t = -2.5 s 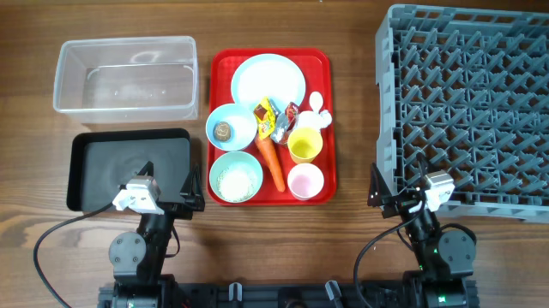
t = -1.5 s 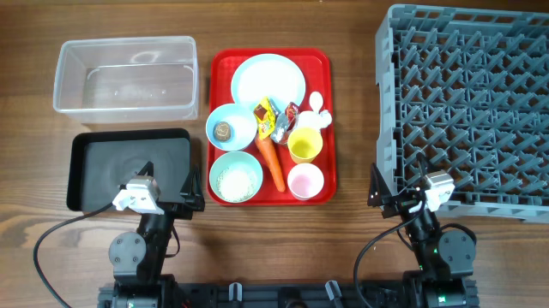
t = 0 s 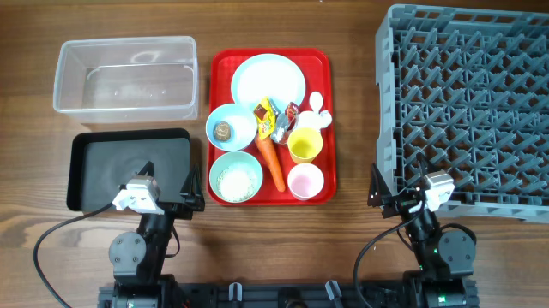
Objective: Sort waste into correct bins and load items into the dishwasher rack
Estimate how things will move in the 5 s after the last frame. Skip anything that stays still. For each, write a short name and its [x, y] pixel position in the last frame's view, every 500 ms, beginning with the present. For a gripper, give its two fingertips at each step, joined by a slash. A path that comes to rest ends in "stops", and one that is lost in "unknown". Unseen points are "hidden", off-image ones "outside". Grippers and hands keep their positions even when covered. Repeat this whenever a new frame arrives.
green bowl: [236, 177] [236, 177] [236, 177] [236, 177] [236, 177] [231, 176] [205, 169] [180, 162] [147, 157] [157, 151] [166, 145]
white rice: [236, 184] [236, 184] [236, 184] [236, 184] [236, 184] [231, 183] [205, 176] [179, 170] [137, 169] [149, 175] [158, 179]
robot's left gripper: [152, 163]/[194, 164] [157, 161]/[198, 165] [149, 138]/[194, 141] [217, 121]/[259, 136] [247, 163]/[278, 176] [249, 183]/[265, 186] [254, 182]/[254, 182] [208, 154]/[208, 154] [154, 142]/[154, 142] [161, 139]/[161, 139] [163, 131]/[163, 131]
robot's right gripper: [373, 164]/[416, 154] [371, 164]/[414, 153] [374, 158]/[421, 141] [373, 147]/[420, 128] [357, 153]/[392, 143] stops

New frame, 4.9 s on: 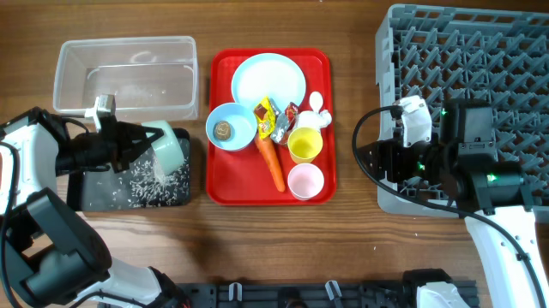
green bowl: [166, 146] [166, 140] [160, 137] [154, 134] [158, 135] [197, 150] [220, 166] [230, 173] [236, 177] stops
robot's left gripper: [162, 132]/[162, 132] [160, 121]/[160, 121] [143, 118]/[143, 117] [140, 118]/[140, 118] [136, 116]/[136, 116] [216, 153]/[216, 153] [244, 169]/[244, 169] [258, 183]/[258, 183] [248, 184]/[270, 190] [248, 127]/[270, 133] [243, 136]/[253, 139]

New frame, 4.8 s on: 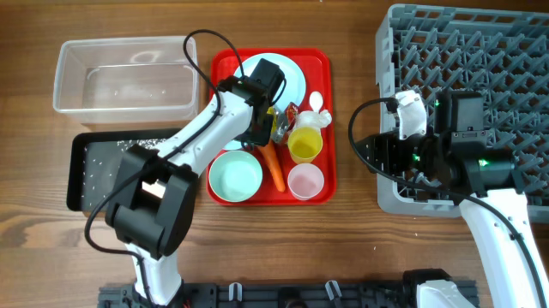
green bowl: [236, 177] [235, 179] [234, 179] [233, 175] [233, 175] [233, 175] [233, 175] [234, 176] [237, 177] [239, 179] [250, 178]
blue bowl: [232, 127] [228, 129] [211, 134] [163, 142] [136, 147] [122, 149] [127, 133] [182, 101] [204, 116] [226, 131] [228, 131]
brown food scrap: hidden hidden hidden [160, 149] hidden hidden [85, 193] [87, 186] stops
robot's left gripper: [238, 133]/[257, 137] [249, 138]/[249, 138] [245, 127]/[245, 127] [180, 134]/[180, 134] [110, 121]/[110, 121] [117, 144]/[117, 144] [104, 136]/[104, 136] [202, 103]/[202, 103] [239, 128]/[239, 128] [250, 137]/[250, 137] [236, 129]/[265, 138]

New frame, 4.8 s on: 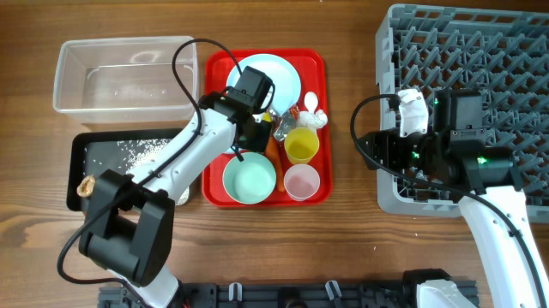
yellow wrapper: [262, 117] hidden [262, 121] [245, 110] [207, 83] [153, 89] [139, 90] stops
red and silver wrapper: [287, 122] [287, 122] [287, 122] [287, 122] [287, 122] [287, 122] [287, 122] [287, 122] [280, 114] [265, 92] [162, 65]
robot's left gripper: [249, 137]/[258, 140] [250, 99]/[280, 108] [265, 104]/[279, 108] [272, 106]/[272, 106] [230, 54]/[230, 54] [134, 53]/[157, 46] [230, 75]/[258, 81] [274, 117]/[295, 125] [289, 127]/[289, 127] [267, 83]/[268, 83] [156, 60]/[161, 58]

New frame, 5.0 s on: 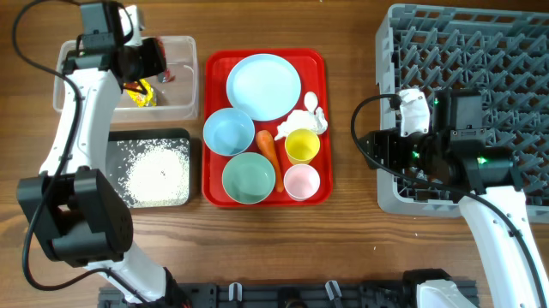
green bowl: [250, 178] [250, 178] [250, 178] [247, 178] [238, 179] stops
yellow wrapper: [139, 90] [136, 90] [136, 90] [136, 90] [136, 90] [136, 90] [131, 90] [127, 91] stops
red and silver wrapper: [162, 65] hidden [160, 88] [160, 88] [160, 88] [160, 88] [153, 89] stops
crumpled white napkin: [303, 122] [303, 122] [303, 122] [303, 122] [305, 122] hidden [175, 92] hidden [170, 91] stops
yellow cup: [302, 145] [302, 145] [299, 146] [288, 150] [286, 156] [286, 156] [286, 156] [286, 156] [286, 156] [290, 158] [295, 160]
robot's left gripper: [156, 60]/[161, 58] [209, 62]/[242, 64] [300, 111]/[328, 130] [308, 126]/[316, 132] [313, 123]/[313, 123] [215, 53]/[215, 54] [134, 65]/[173, 60] [197, 107]/[230, 109] [239, 123]/[268, 127] [248, 131]/[272, 133] [258, 147]/[281, 148]

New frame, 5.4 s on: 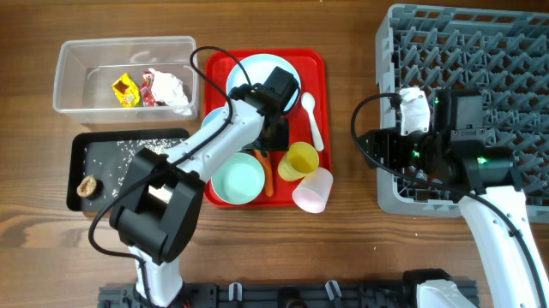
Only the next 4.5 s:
yellow cup: [298, 162] [288, 161] [285, 161] [285, 161] [287, 155] [292, 128] [297, 101] [303, 80] [311, 85] [313, 85]
robot's left gripper: [258, 144]/[281, 144] [257, 108]/[283, 108] [249, 127]/[276, 132] [263, 145]/[286, 150] [276, 151]/[278, 152] [276, 125]/[276, 125] [273, 84]/[273, 84] [288, 85]/[288, 85] [295, 87]/[295, 87] [288, 88]/[295, 86]
robot's right gripper: [358, 142]/[392, 136] [357, 142]/[392, 136] [356, 143]/[390, 137] [356, 143]/[390, 137] [356, 143]/[390, 137] [353, 141]/[388, 133] [337, 111]/[355, 90] [331, 100]/[329, 77] [315, 99]/[313, 84] [315, 97]/[313, 83]

